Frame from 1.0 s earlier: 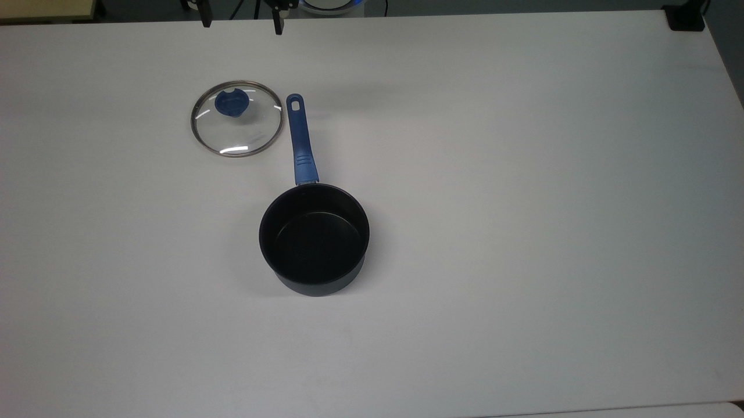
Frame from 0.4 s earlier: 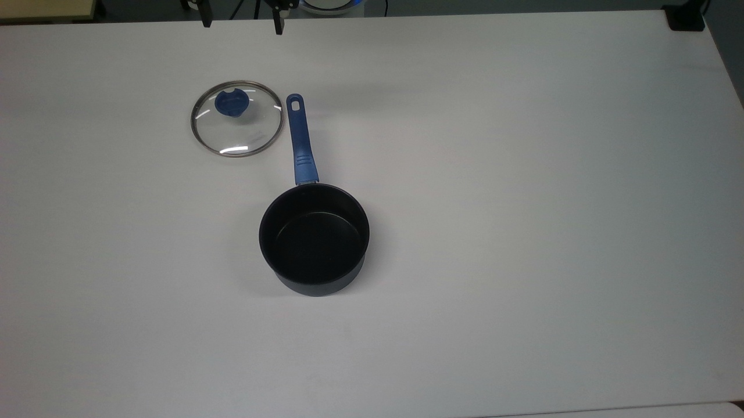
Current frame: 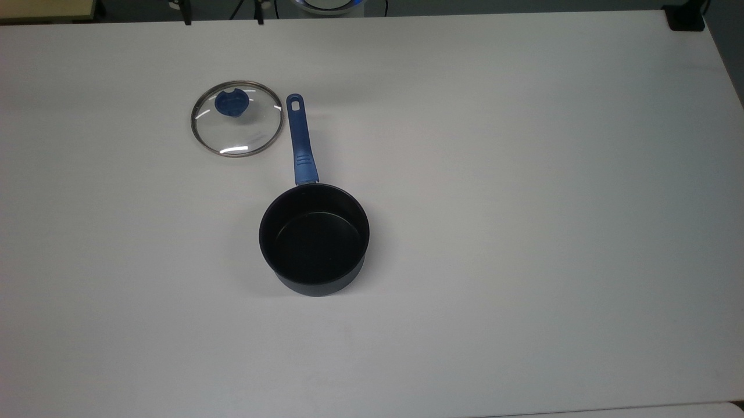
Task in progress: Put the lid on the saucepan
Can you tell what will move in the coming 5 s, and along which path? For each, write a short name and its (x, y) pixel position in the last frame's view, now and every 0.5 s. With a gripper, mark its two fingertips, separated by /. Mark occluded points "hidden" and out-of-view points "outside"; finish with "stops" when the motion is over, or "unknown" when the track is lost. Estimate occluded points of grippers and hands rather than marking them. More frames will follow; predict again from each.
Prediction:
glass lid with blue knob: (237, 117) (237, 117) (237, 117) (242, 125) (244, 128) (244, 128) (243, 128) (226, 122) (199, 122) (221, 161) (285, 222)
gripper: (192, 21)/(258, 21) (174, 70)/(228, 68) (194, 92)/(242, 89) (205, 104)/(252, 102) (207, 101)/(255, 98) (216, 115)/(263, 112) (221, 116)/(264, 112) (231, 117)/(254, 114) (156, 92)/(182, 94) (227, 162)/(252, 169) (277, 208)/(300, 218)

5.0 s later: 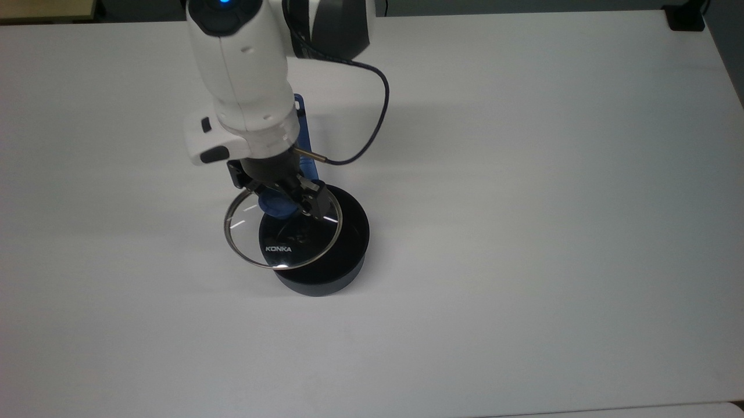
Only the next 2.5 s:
glass lid with blue knob: (284, 222) (306, 228) (313, 229) stops
gripper: (275, 208)/(298, 217) (298, 212)/(321, 222) (298, 210)/(336, 226) (261, 174)/(311, 197) (207, 2)/(265, 22) (190, 1)/(256, 15)

